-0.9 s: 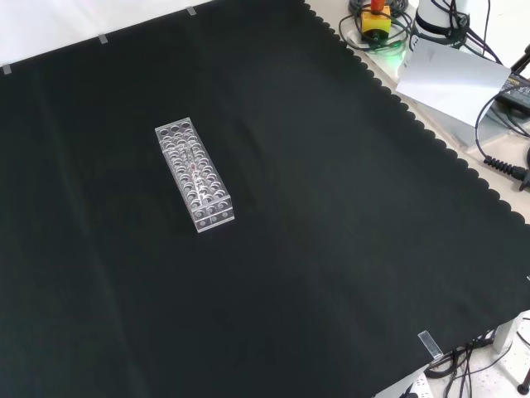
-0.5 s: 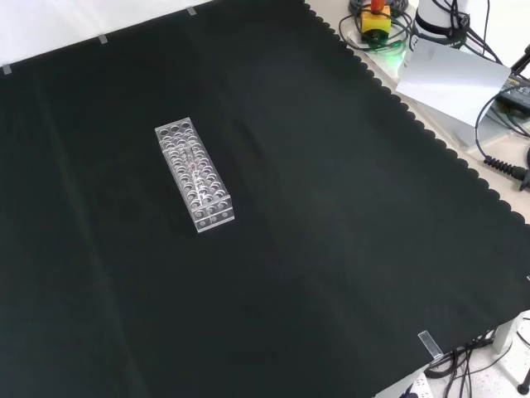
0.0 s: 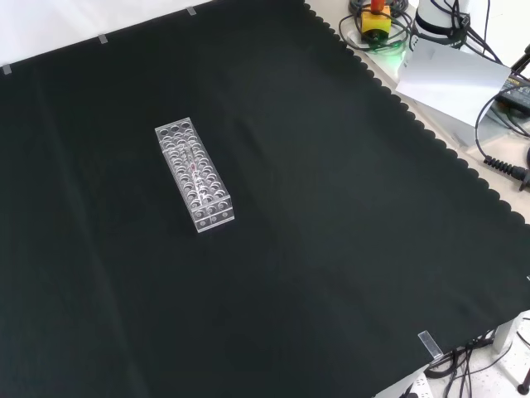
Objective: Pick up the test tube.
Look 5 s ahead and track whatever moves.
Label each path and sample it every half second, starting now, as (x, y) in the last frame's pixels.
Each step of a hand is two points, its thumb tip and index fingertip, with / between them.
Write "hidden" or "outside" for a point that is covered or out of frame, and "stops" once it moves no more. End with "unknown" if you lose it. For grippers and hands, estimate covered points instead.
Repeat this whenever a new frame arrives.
white five-fingered robot hand: outside outside outside (217, 62)/(152, 53) (214, 83)/(156, 74) (210, 109)/(161, 101) (216, 132)/(168, 134) (217, 149)/(172, 153) (219, 157)/(178, 162) (219, 162)/(182, 166) (213, 163)/(185, 167)

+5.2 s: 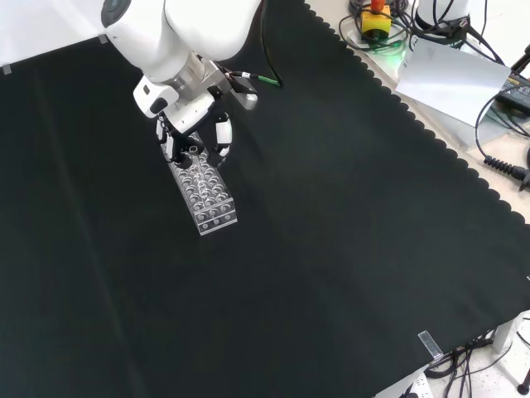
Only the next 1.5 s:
clear glass test tube: (198, 172) (197, 167) (196, 162) (195, 157)
white five-fingered robot hand: (211, 163)/(186, 167) (208, 160)/(186, 162) (205, 156)/(186, 157) (201, 153)/(185, 152)

